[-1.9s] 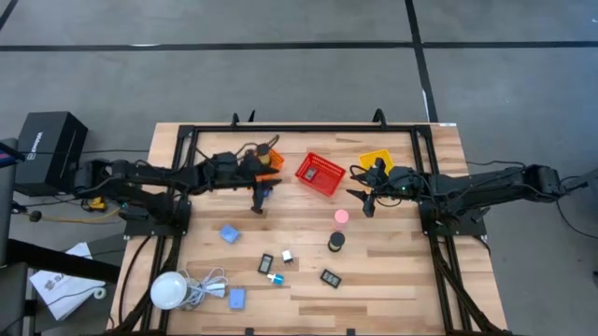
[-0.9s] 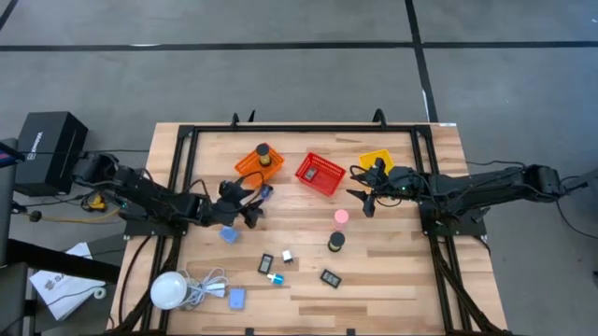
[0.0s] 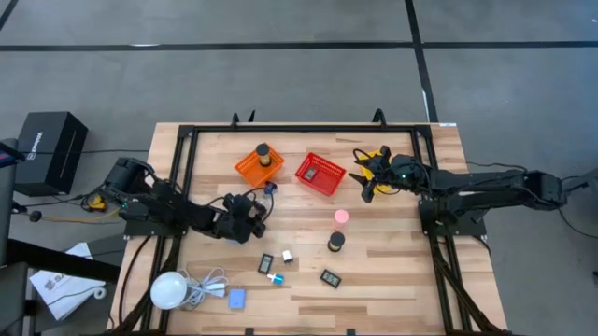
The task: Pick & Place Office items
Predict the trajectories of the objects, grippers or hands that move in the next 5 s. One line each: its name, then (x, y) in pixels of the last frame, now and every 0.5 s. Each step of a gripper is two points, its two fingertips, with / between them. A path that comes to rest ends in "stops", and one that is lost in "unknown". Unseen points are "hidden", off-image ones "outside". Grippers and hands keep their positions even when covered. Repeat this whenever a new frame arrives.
robot's left gripper: (257, 202)/(266, 210) (257, 199)/(266, 206) (259, 200)/(265, 205) (264, 197)/(275, 205) (276, 185)/(287, 192) (268, 179)/(280, 187) (263, 191)/(275, 196) (260, 195)/(272, 199) (251, 199)/(263, 202) (254, 200)/(265, 203) (260, 186)/(271, 192)

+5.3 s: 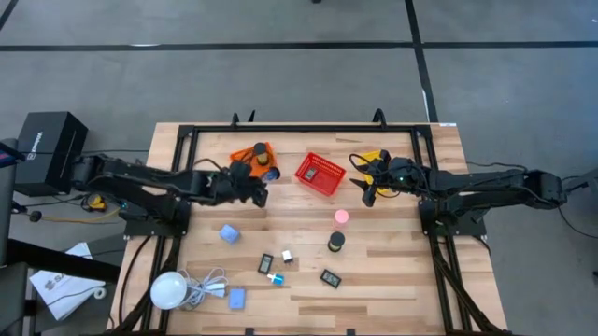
purple bottle with black cap: (271, 175) (253, 167) (245, 162) (243, 160) (244, 160) (242, 160) stops
robot's left gripper: (256, 178)/(266, 183) (239, 167)/(250, 172) (229, 161)/(240, 164) (228, 161)/(238, 164) (228, 162)/(238, 166) (230, 157)/(240, 162) (228, 156)/(238, 162) (226, 153)/(238, 161) (225, 146)/(238, 152) (242, 156)/(249, 167) (262, 187)/(266, 199)

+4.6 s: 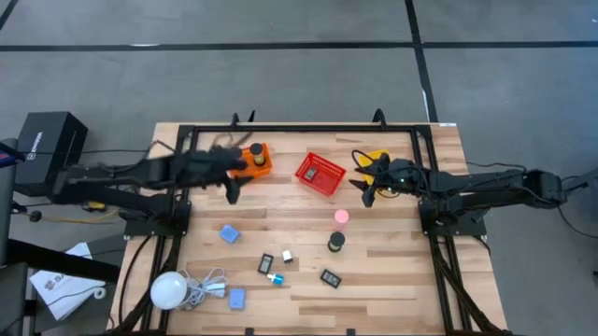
robot's left gripper: (249, 165)/(255, 176) (263, 187)/(266, 199) (265, 185)/(269, 197) (269, 218)/(268, 231) (283, 219)/(281, 234) stops
robot's right gripper: (349, 180)/(354, 171) (343, 187)/(347, 175) (344, 214)/(345, 203) (341, 247)/(339, 236) (341, 281)/(342, 270) (329, 287)/(333, 276) (326, 290)/(330, 278) (325, 289)/(330, 275) (327, 283)/(334, 270) stops

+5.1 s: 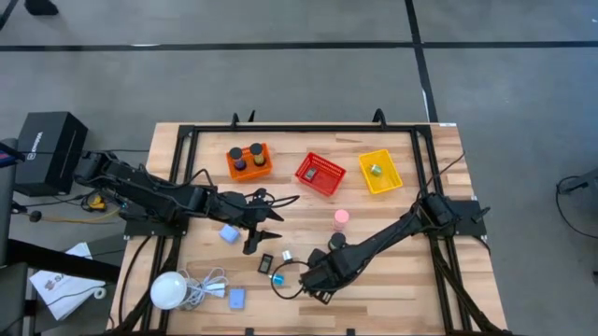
robot's right gripper: (329, 284)/(337, 272) (330, 293)/(337, 281) (336, 285)/(342, 274) (334, 283)/(343, 269) (336, 283)/(344, 270) (336, 280)/(342, 266) (339, 279)/(342, 264) (341, 283)/(338, 267) (334, 273)/(324, 262) (333, 271)/(321, 262) (333, 277)/(321, 267)

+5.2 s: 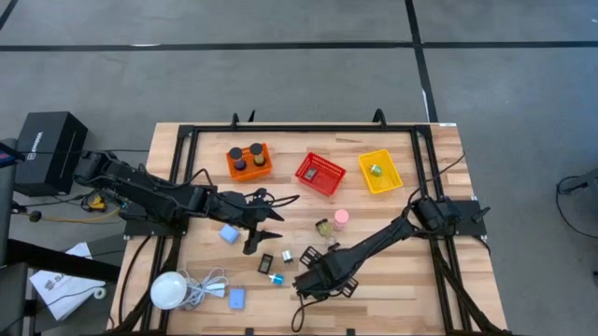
black digital thermometer: hidden hidden hidden hidden hidden hidden (338, 253) (344, 248) (343, 239) (341, 231) hidden
robot's left gripper: (284, 221)/(282, 236) (284, 221)/(282, 235) (284, 221)/(282, 236) (284, 221)/(282, 235) (284, 221)/(282, 236) (284, 221)/(282, 235) (284, 221)/(282, 236) (284, 221)/(282, 236) (282, 219)/(280, 234) (256, 194)/(257, 209) (254, 193)/(254, 208)
robot's right gripper: (331, 277)/(319, 268) (322, 280)/(312, 267) (323, 277)/(315, 264) (322, 277)/(318, 267) (325, 277)/(321, 267) (331, 265)/(327, 256) (332, 258)/(329, 249) (338, 254)/(335, 246) (336, 242)/(333, 234) (333, 217)/(331, 208) (324, 172)/(324, 164)

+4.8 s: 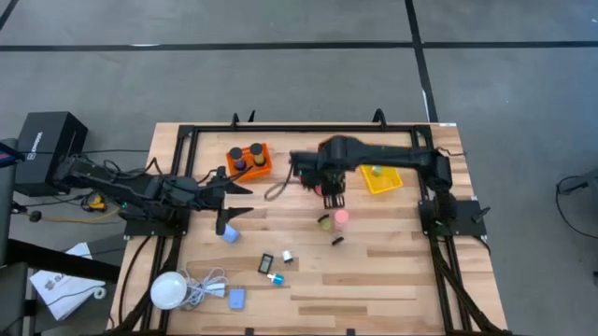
robot's left gripper: (253, 193)/(254, 207) (253, 193)/(254, 208) (253, 193)/(254, 208) (254, 193)/(254, 207) (254, 193)/(255, 207) (254, 189)/(256, 204) (255, 187)/(256, 202) (275, 223)/(273, 238) (285, 254)/(282, 268) (281, 272)/(278, 286) (280, 271)/(278, 284)
robot's right gripper: (329, 188)/(328, 179) (319, 161)/(320, 153) (321, 173)/(322, 165) (321, 177)/(321, 165) (324, 173)/(324, 159) (339, 189)/(336, 174) (349, 211)/(346, 196) (356, 240)/(352, 224) (364, 227)/(363, 210) (355, 229)/(355, 212) (347, 223)/(348, 207)

